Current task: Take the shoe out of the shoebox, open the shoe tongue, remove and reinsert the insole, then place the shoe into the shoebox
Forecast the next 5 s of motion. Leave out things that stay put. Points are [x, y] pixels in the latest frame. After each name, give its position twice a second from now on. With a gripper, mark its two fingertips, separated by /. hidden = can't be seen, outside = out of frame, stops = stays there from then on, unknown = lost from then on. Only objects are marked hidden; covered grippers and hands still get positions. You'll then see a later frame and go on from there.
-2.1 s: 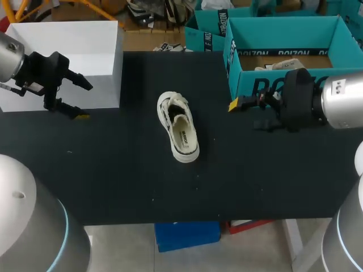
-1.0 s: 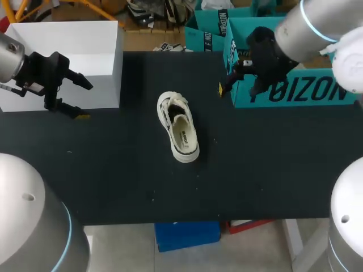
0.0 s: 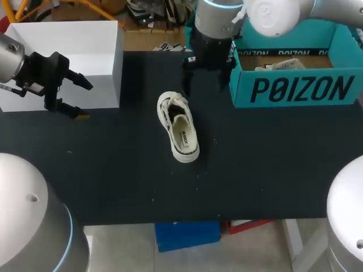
robot's right gripper: [188, 95]/[216, 91] [178, 107]/[205, 102] [178, 107]/[205, 102] [181, 107]/[201, 103] [182, 116]/[193, 114] [185, 116]/[194, 114] [187, 118]/[195, 116] [187, 124]/[195, 122] [190, 126]/[191, 126] stops

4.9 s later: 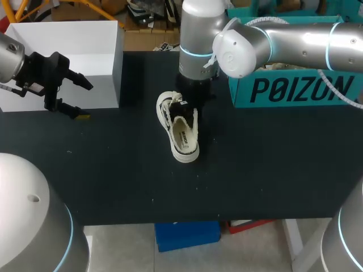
black and white canvas shoe: [178, 126] [183, 114] [189, 101] [209, 92] [209, 92] [214, 88] [239, 66] [278, 44] [311, 41] [311, 35] [311, 32]
robot's right gripper: [190, 126]/[191, 126] [188, 115]/[189, 115] [200, 92]/[200, 92] [215, 80]/[215, 79] [215, 80]/[215, 79] [214, 78]/[214, 78] [244, 51]/[244, 50] [284, 31]/[283, 31] [313, 29]/[313, 29] [315, 24]/[315, 23] [313, 21]/[313, 20]

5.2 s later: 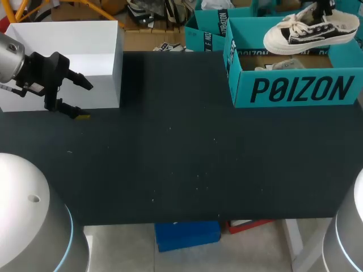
black and white canvas shoe: [310, 31] [308, 29] [301, 31] [294, 36] [288, 45] [284, 51] [282, 55] stops
robot's right gripper: [312, 21]/[312, 20] [309, 18]/[309, 18] [303, 20]/[303, 20] [293, 27]/[293, 27] [289, 37]/[289, 37] [283, 45]/[283, 44] [284, 52]/[281, 40] [292, 43]/[288, 28] [291, 24]/[289, 16] [270, 14]/[269, 5] [251, 35]/[248, 17]

